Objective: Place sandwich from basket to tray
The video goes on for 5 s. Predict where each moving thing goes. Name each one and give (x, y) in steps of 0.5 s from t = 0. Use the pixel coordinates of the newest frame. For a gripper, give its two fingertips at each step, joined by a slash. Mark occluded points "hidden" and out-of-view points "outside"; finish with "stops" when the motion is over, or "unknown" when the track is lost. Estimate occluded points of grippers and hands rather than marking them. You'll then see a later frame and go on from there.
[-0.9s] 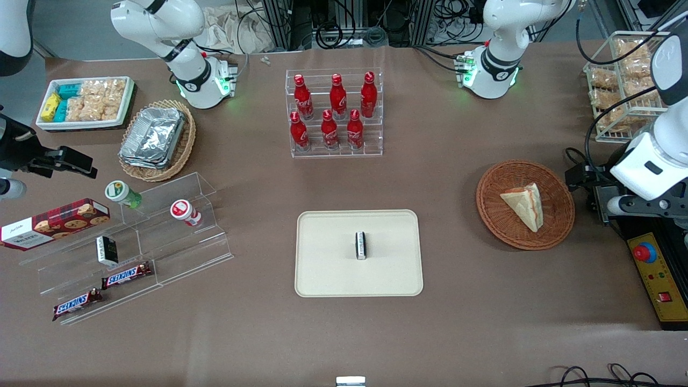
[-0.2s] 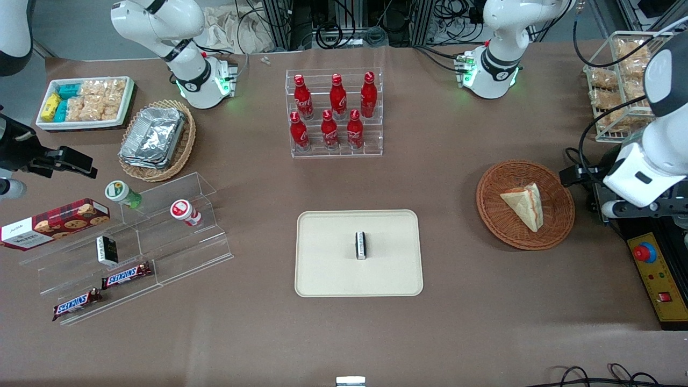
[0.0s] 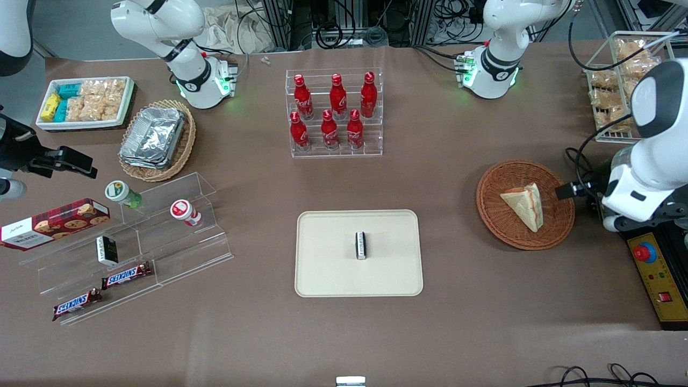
triangular wrapped sandwich: (525, 205) (525, 205) (525, 205) (525, 205) (525, 205) (525, 205) (525, 205) (525, 203) (538, 189) (501, 190) (422, 236)
gripper: (559, 196)/(596, 187) (542, 210)/(565, 194) (539, 209)/(558, 191) (533, 209)/(548, 190) (527, 208)/(542, 189) (522, 207)/(536, 188) (520, 209)/(531, 194) (520, 205)/(524, 199) (541, 185)/(546, 182) (506, 179)/(513, 177) (417, 225)/(422, 224)

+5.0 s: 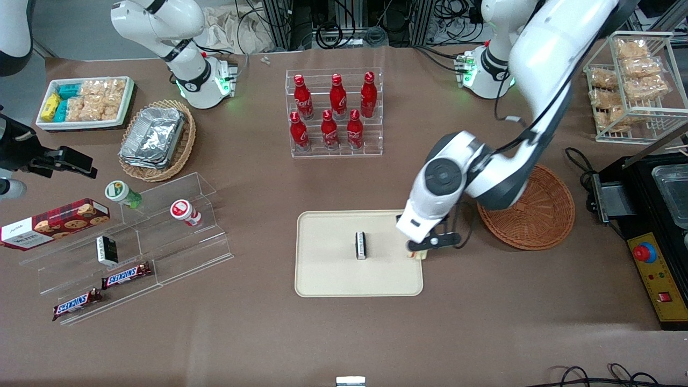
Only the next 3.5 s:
triangular wrapped sandwich: (417, 239) (409, 255) stops
gripper: (415, 227)/(420, 226) (406, 250)/(411, 248) (400, 251)/(416, 247) (400, 251)/(428, 243) (448, 215)/(484, 206) (478, 184)/(514, 174) (498, 180)/(537, 174) (540, 160)/(582, 156)

